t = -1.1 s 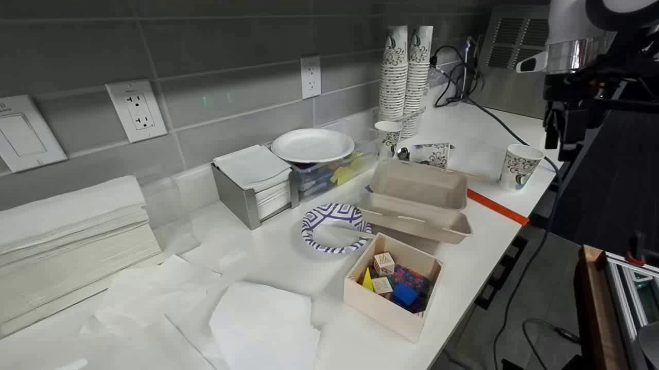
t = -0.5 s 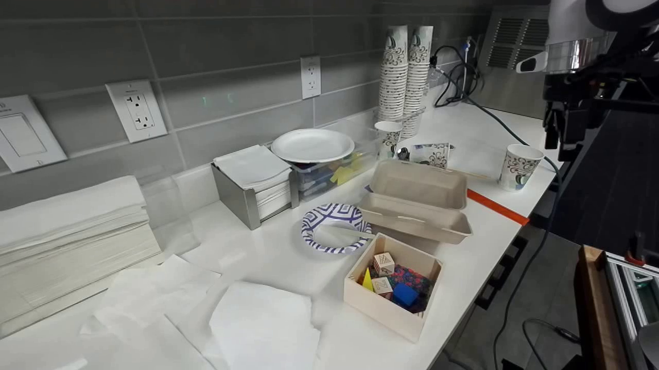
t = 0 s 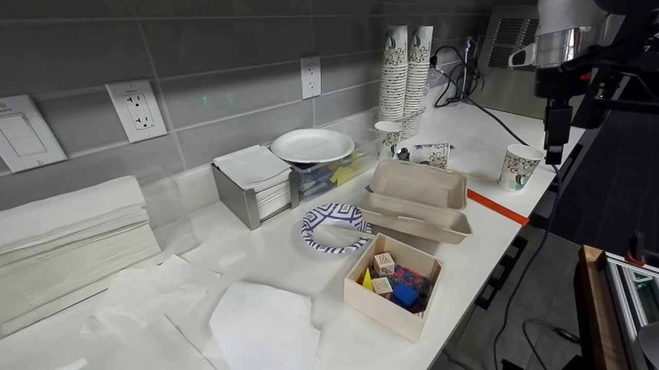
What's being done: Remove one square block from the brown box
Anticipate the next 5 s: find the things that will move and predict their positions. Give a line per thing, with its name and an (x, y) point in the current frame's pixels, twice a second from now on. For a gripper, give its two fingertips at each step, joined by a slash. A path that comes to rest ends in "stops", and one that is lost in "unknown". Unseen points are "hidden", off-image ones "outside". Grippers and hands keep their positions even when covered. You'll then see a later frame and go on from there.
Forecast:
wooden alphabet block with red letter: (384, 264) (384, 264) (384, 264) (384, 264) (384, 264) (384, 264) (384, 264) (384, 264) (384, 264) (387, 261) (394, 254)
gripper: (550, 149)/(553, 163) (565, 164)/(543, 176) (530, 191)/(485, 201) (468, 207)/(419, 214) (465, 207)/(417, 214) (443, 210)/(398, 218) (418, 232)/(378, 239) (398, 248)/(376, 252) (397, 257)/(376, 262) (392, 261)/(371, 266) (393, 260)/(378, 265)

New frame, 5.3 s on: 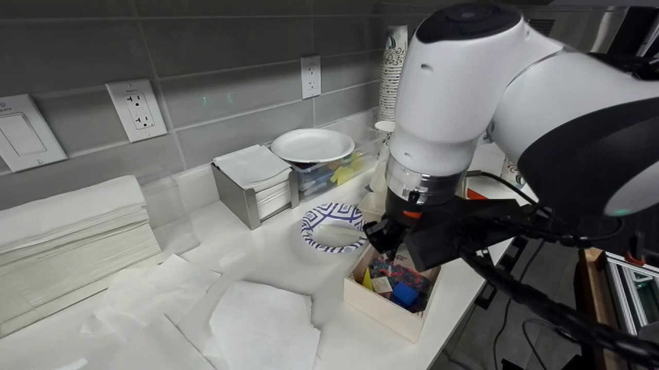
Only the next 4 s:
wooden alphabet block with red letter: (397, 250) (352, 230) (309, 220) (277, 238) (269, 250) (263, 261) stops
gripper: (406, 249)/(389, 254) (372, 213)/(357, 222) (314, 207)/(300, 217) (282, 232)/(269, 242) (270, 247)/(258, 256) (275, 239)/(251, 258) (307, 216)/(275, 248) (366, 207)/(348, 240) (400, 206)/(390, 241)

